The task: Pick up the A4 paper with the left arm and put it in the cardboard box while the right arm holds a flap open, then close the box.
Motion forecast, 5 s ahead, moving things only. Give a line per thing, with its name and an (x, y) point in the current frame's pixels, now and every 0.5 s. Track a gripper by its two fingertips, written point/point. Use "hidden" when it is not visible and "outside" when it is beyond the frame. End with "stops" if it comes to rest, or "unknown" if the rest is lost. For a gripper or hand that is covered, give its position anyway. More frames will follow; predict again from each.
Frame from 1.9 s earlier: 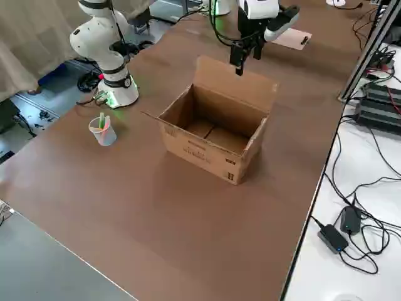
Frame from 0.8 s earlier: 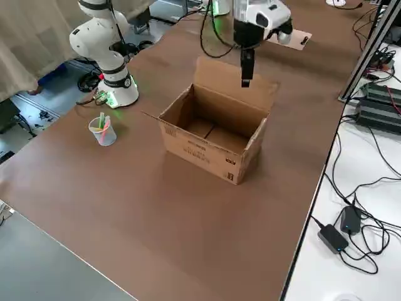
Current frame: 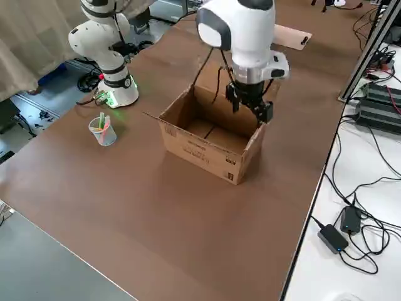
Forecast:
cardboard box: (214, 122) (214, 122) (214, 122) (214, 122) (214, 122) (217, 119) (219, 115) (226, 103) (239, 80) (249, 63) (256, 52)
white A4 paper: (284, 36) (284, 36) (284, 36) (284, 36) (284, 36) (283, 36) (283, 35) (286, 31) (293, 21) hidden hidden
robot's left gripper: (323, 10)/(313, 4) (319, 28)/(306, 23) (313, 36)/(300, 32) (313, 37)/(301, 33) (311, 41)/(300, 37) (309, 42)/(301, 39) (308, 41)/(303, 39) (308, 40)/(304, 39) (322, 25)/(317, 24) (327, 7)/(323, 6) outside
robot's right gripper: (259, 124)/(237, 111) (263, 144)/(239, 134) (258, 158)/(235, 147) (256, 161)/(236, 151) (251, 160)/(241, 155) (246, 159)/(245, 158) (249, 154)/(248, 154) (257, 136)/(257, 136) (267, 107)/(267, 107) (274, 82)/(274, 82) (281, 68)/(280, 67)

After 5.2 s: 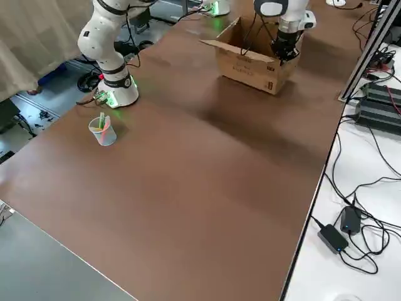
cardboard box: (259, 48) (261, 48) (263, 48) (265, 48) stops
robot's left gripper: outside outside outside outside outside outside outside outside outside (299, 4)/(293, 4) (301, 4)/(294, 5)
robot's right gripper: (282, 64)/(281, 64) (283, 66)/(283, 66) (284, 65)/(283, 64) (287, 65)/(284, 63) (291, 64)/(280, 57) (299, 49)/(288, 34) (289, 53)/(286, 33) (266, 67)/(276, 53) (258, 74)/(270, 60) (251, 83)/(265, 67) (252, 83)/(265, 66)

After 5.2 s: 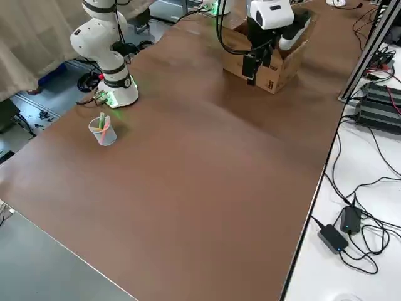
white A4 paper: hidden hidden hidden (258, 26) (258, 27) (258, 29) (258, 31) (259, 34) (262, 39) (265, 43) hidden
robot's left gripper: (301, 2)/(295, 3) (303, 1)/(297, 2) (300, 11)/(294, 12) (297, 19)/(291, 20) (295, 28)/(289, 28) (292, 38)/(287, 38) (291, 41)/(289, 41) (311, 18)/(296, 19) outside outside (309, 19)/(308, 19)
robot's right gripper: (252, 83)/(265, 66) (252, 83)/(265, 66) (252, 83)/(265, 66) (251, 82)/(266, 66) (248, 80)/(264, 64) (248, 81)/(263, 64) (248, 81)/(263, 65) (249, 81)/(264, 65) (246, 80)/(260, 62) (239, 80)/(251, 64) (248, 64)/(251, 59)

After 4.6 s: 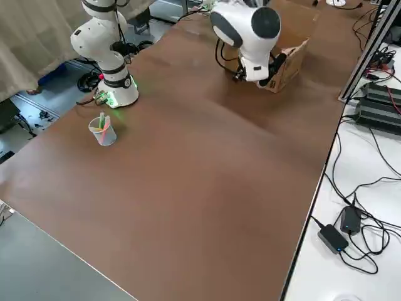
cardboard box: (268, 46) (267, 47) (267, 49) (267, 50) (268, 51) (269, 51) (270, 53) stops
robot's left gripper: (315, 5)/(314, 4) (308, 20)/(307, 20) (297, 31)/(296, 31) (294, 45)/(292, 45) (294, 45)/(292, 45) (295, 44)/(294, 44) (306, 32)/(304, 32) (319, 18)/(312, 17) (333, 0)/outside outside outside
robot's right gripper: (239, 78)/(250, 64) (251, 59)/(253, 58) (260, 50)/(260, 50) (260, 47)/(260, 47) (266, 39)/(266, 39) (269, 35)/(269, 34) (270, 43)/(270, 43) stops

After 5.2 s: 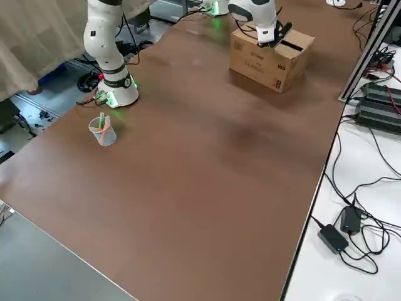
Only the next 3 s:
robot's right gripper: (270, 44)/(270, 44) (270, 43)/(270, 43) (267, 38)/(269, 37) (266, 42)/(273, 35) (256, 57)/(269, 43) (251, 63)/(265, 48) (245, 81)/(260, 64)

